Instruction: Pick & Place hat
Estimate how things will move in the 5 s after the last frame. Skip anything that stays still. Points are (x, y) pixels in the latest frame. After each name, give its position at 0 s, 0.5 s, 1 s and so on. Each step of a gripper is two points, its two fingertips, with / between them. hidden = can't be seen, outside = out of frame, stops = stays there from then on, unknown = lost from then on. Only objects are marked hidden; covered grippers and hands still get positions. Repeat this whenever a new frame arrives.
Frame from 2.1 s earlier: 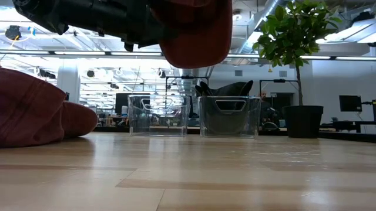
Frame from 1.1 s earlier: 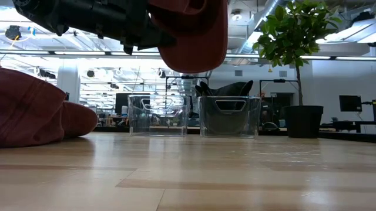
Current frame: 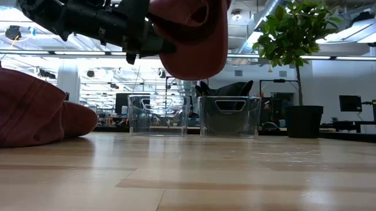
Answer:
dark red baseball cap: (191, 34) (193, 23) (193, 20) (189, 22) (189, 22) (188, 23) (190, 20) (190, 16) (190, 18) stops
robot's left gripper: (175, 49)/(175, 49) (175, 31)/(175, 31) (174, 25)/(174, 25) (172, 28)/(172, 28) (171, 29)/(172, 28) (171, 32)/(171, 31) (172, 26)/(172, 25) (171, 20)/(171, 19) (171, 22)/(171, 22) stops

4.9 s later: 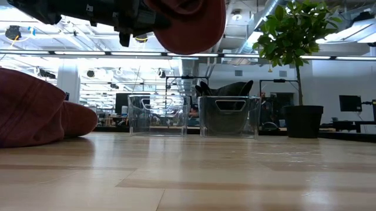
dark red baseball cap: (188, 19) (186, 18) (182, 25) (181, 31) (181, 35) (182, 39) stops
robot's left gripper: (169, 24)/(169, 23) (167, 21)/(167, 21) (163, 34)/(163, 34) (161, 41)/(161, 41) (160, 44)/(161, 44) (159, 53)/(159, 53) stops
robot's right gripper: outside outside outside outside outside outside outside outside outside (193, 8)/(195, 16) (192, 8)/(194, 12)

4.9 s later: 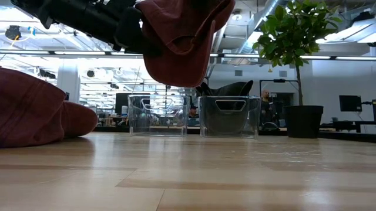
dark red baseball cap: (182, 40) (180, 42) (188, 42) (183, 54) (178, 66) (174, 80) (168, 97) (166, 104) stops
robot's left gripper: (160, 52)/(160, 52) (161, 52)/(161, 51) (158, 45)/(161, 44) (139, 6)/outside outside (129, 2)/outside stops
robot's right gripper: (193, 7)/(195, 12) (189, 7)/(189, 7) (189, 7)/(189, 7) (183, 12)/(184, 13) (177, 34)/(177, 34) (164, 58)/(165, 58) (168, 79)/(168, 79) (169, 86)/(169, 86) (167, 83)/(168, 83) (166, 78)/(170, 77) (176, 86)/(180, 84)

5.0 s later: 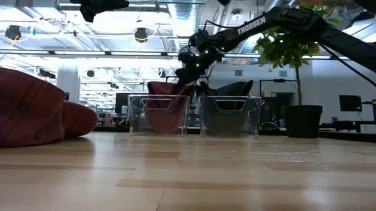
robot's left gripper: (128, 4)/outside (128, 4)/outside (128, 5)/outside (127, 13)/(126, 3) (122, 35)/(121, 25) (113, 18)/(107, 4) (109, 12)/outside (109, 11)/outside (110, 9)/outside (110, 10)/outside (127, 26)/(123, 14)
robot's right gripper: (176, 86)/(180, 84) (172, 87)/(176, 85) (176, 84)/(180, 82) (183, 65)/(186, 64) (192, 56)/(192, 58) (200, 41)/(198, 46) (208, 28)/(205, 33) outside (231, 28)/(232, 32) (236, 66)/(236, 69) (235, 80)/(235, 83)

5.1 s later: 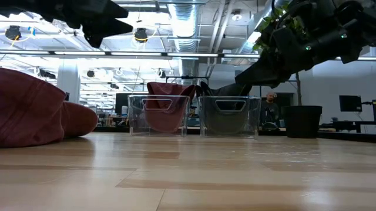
robot's left gripper: (131, 28)/(127, 15) (147, 36)/(146, 24) (137, 68)/(139, 59) (137, 73)/(136, 69) (130, 77)/(129, 72) (89, 81)/(95, 73) (80, 88)/(87, 83) (75, 107)/(81, 107) (74, 110)/(79, 110) (76, 110)/(81, 110) (68, 118)/(68, 118)
robot's right gripper: (235, 80)/(235, 82) (235, 80)/(235, 83) (235, 80)/(235, 83) (235, 80)/(235, 83) (236, 81)/(236, 83) (241, 89)/(240, 91) (241, 89)/(241, 92) (242, 90)/(241, 93) stops

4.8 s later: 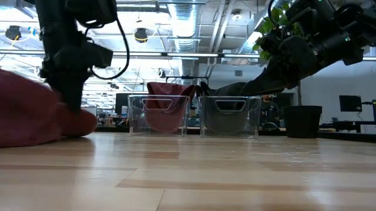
dark red baseball cap: (35, 112) (47, 96) (59, 79) (93, 58) (125, 42) (129, 56) (129, 64) (128, 68) (126, 71) (125, 82) (112, 63)
robot's left gripper: (74, 112)/(77, 112) (68, 118)/(68, 118) (93, 62)/(93, 62) outside outside (127, 21)/(127, 22) (124, 42)/(123, 42) (124, 43)/(123, 44) (123, 44)/(123, 44) (132, 58)/(131, 58) (138, 30)/(136, 30)
robot's right gripper: (243, 92)/(242, 94) (243, 92)/(242, 95) (243, 93)/(242, 95) (243, 92)/(242, 95) (242, 91)/(241, 93) (231, 63)/(231, 68) (220, 48)/(221, 54) (194, 38)/(196, 50) (190, 40)/(194, 57) (179, 58)/(181, 63) (181, 60)/(181, 61)

